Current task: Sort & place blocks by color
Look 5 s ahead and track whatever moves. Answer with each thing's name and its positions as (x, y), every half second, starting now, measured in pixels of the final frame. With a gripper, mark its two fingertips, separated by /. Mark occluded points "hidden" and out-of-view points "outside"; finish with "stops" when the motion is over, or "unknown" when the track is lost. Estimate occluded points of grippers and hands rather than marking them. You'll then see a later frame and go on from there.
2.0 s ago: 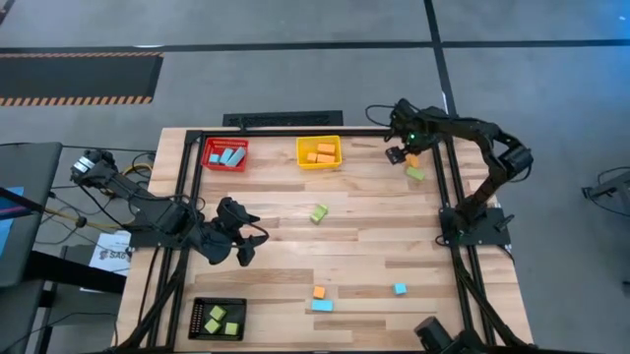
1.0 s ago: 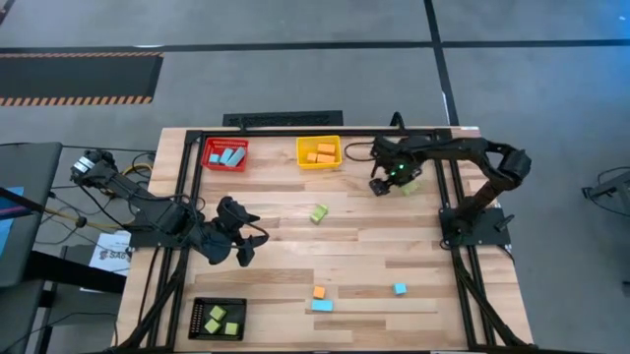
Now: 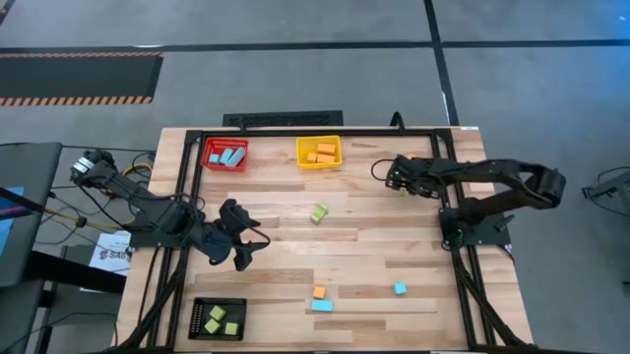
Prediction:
green rectangular block: (408, 189) hidden (323, 226) (252, 289) (238, 302) (223, 315) (218, 321) stops
robot's left gripper: (261, 225)/(267, 242) (259, 229)/(264, 247) (228, 224)/(235, 241) (226, 200)/(235, 217) (229, 198)/(237, 216) (229, 200)/(237, 218) (237, 214)/(245, 231) (271, 231)/(280, 246) (301, 213)/(312, 226) (311, 209)/(322, 222) (322, 261)/(323, 279)
robot's right gripper: (397, 185)/(415, 190) (396, 190)/(401, 191) (321, 235)/(323, 230) (243, 301)/(243, 295) (227, 325)/(226, 318) (228, 325)/(229, 307) (284, 283)/(285, 263) (329, 228)/(329, 208) (368, 218)/(369, 199) (384, 228)/(387, 212) (372, 251)/(371, 234)

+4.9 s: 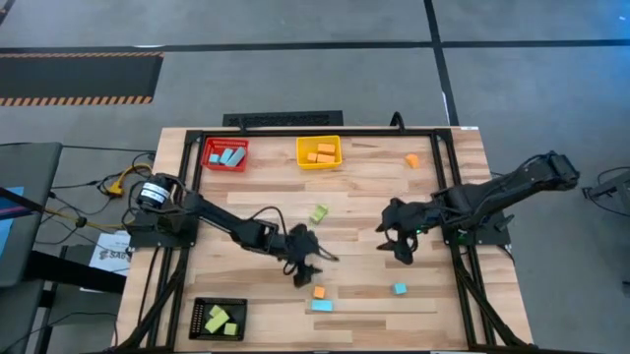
orange cube: (319, 292) (319, 292) hidden hidden hidden hidden hidden hidden hidden (371, 255) (372, 257)
robot's left gripper: (320, 252)/(322, 269) (322, 281)/(319, 300) (325, 284)/(321, 303) (332, 294)/(325, 313) (329, 304)/(323, 323) (326, 295)/(323, 315) (320, 297)/(318, 317) (320, 297)/(319, 310) (304, 248)/(305, 254) (235, 165)/(240, 168) (222, 154)/(227, 156)
robot's right gripper: (377, 249)/(376, 231) (363, 266)/(362, 249) (362, 272)/(363, 255) (360, 272)/(360, 255) (361, 272)/(360, 255) (360, 273)/(360, 256) (359, 271)/(359, 254) (359, 271)/(359, 254) (358, 274)/(359, 257) (343, 253)/(349, 238) (336, 236)/(343, 225)

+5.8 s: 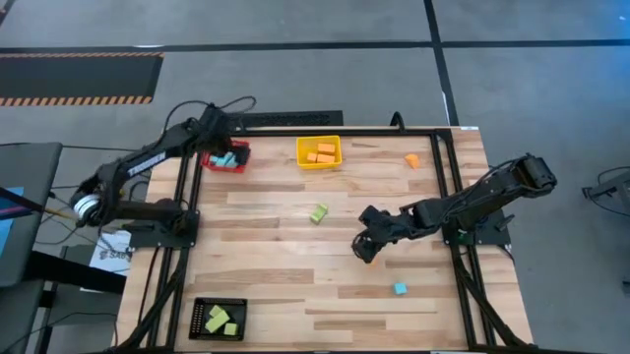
orange cube: (373, 259) hidden (370, 262) hidden hidden (311, 154) stops
robot's left gripper: (231, 148)/(247, 154) (273, 186)/(278, 203) stops
robot's right gripper: (351, 248)/(359, 236) (369, 264)/(369, 245) (365, 269)/(366, 251) (353, 241)/(355, 234) (310, 151)/(315, 146) (300, 147)/(305, 144) (306, 147)/(320, 137) (373, 150)/(386, 141) (386, 164)/(400, 157) (404, 162)/(418, 155) (406, 165)/(421, 159)

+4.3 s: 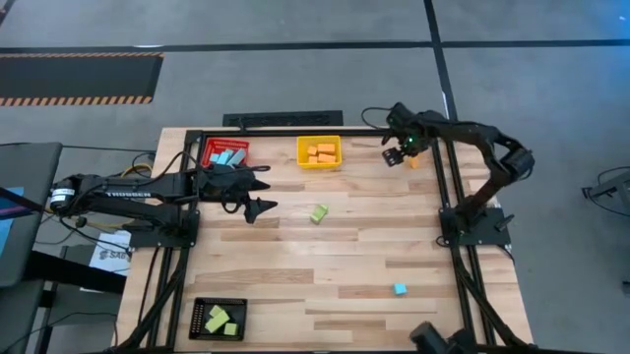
orange triangular block: (412, 160) (412, 160) (411, 160) hidden hidden hidden hidden (306, 156) stops
robot's left gripper: (270, 188)/(277, 204) (270, 188)/(277, 204) (270, 187)/(277, 203) (270, 187)/(277, 203) (270, 187)/(277, 203) (270, 187)/(277, 203) (270, 189)/(276, 205) (277, 198)/(285, 213) (301, 200)/(316, 213) (308, 211)/(323, 224) (312, 230)/(313, 231)
robot's right gripper: (398, 160)/(412, 153) (408, 163)/(423, 156) (395, 171)/(409, 165) (386, 177)/(394, 172) (357, 160)/(361, 156) (315, 161)/(319, 158) (303, 155)/(318, 147) (360, 204)/(370, 187) (385, 236)/(398, 221) stops

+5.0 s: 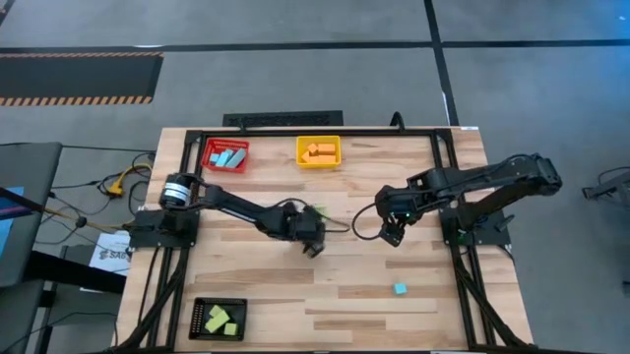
green arch block: (321, 215) (321, 215) hidden hidden hidden hidden (323, 212) hidden (255, 247) (234, 295) (231, 306)
robot's left gripper: (311, 231)/(311, 231) (279, 241)/(279, 241) (242, 203)/(245, 212) (224, 196)/(227, 210) (224, 200)/(226, 215) (227, 196)/(230, 210) (225, 186)/(231, 197) (228, 187)/(235, 198) (222, 191)/(230, 202) (221, 194)/(228, 206) (222, 196)/(228, 208)
robot's right gripper: (386, 232)/(397, 216) (368, 230)/(378, 214) (318, 220)/(334, 213) (310, 225)/(327, 221) (320, 226)/(327, 224) (320, 212)/(322, 199) (325, 217)/(319, 201) (320, 217)/(319, 212) (259, 244)/(259, 242) (230, 300)/(230, 298) (228, 310)/(228, 307)

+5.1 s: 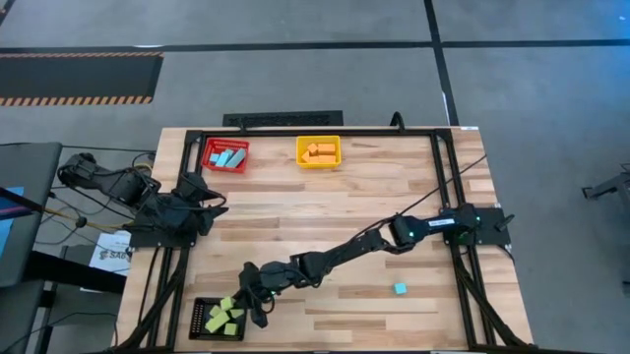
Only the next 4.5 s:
blue cube: (400, 289) (400, 289) (400, 289) hidden hidden hidden hidden hidden (284, 200) (251, 170)
robot's left gripper: (222, 196)/(228, 208) (222, 196)/(228, 208) (222, 196)/(228, 208) (222, 193)/(229, 205) (222, 187)/(230, 198) (222, 182)/(231, 192) (221, 182)/(231, 191) (221, 183)/(231, 192) (223, 184)/(233, 191) (224, 179)/(225, 174)
robot's right gripper: (228, 311)/(228, 308) (231, 318)/(230, 308) (239, 316)/(237, 300) (341, 273)/(342, 255) (398, 294)/(395, 276) (405, 295)/(401, 277) (398, 294)/(395, 278) (377, 281)/(376, 273) (280, 181)/(282, 174) (248, 173)/(245, 166)

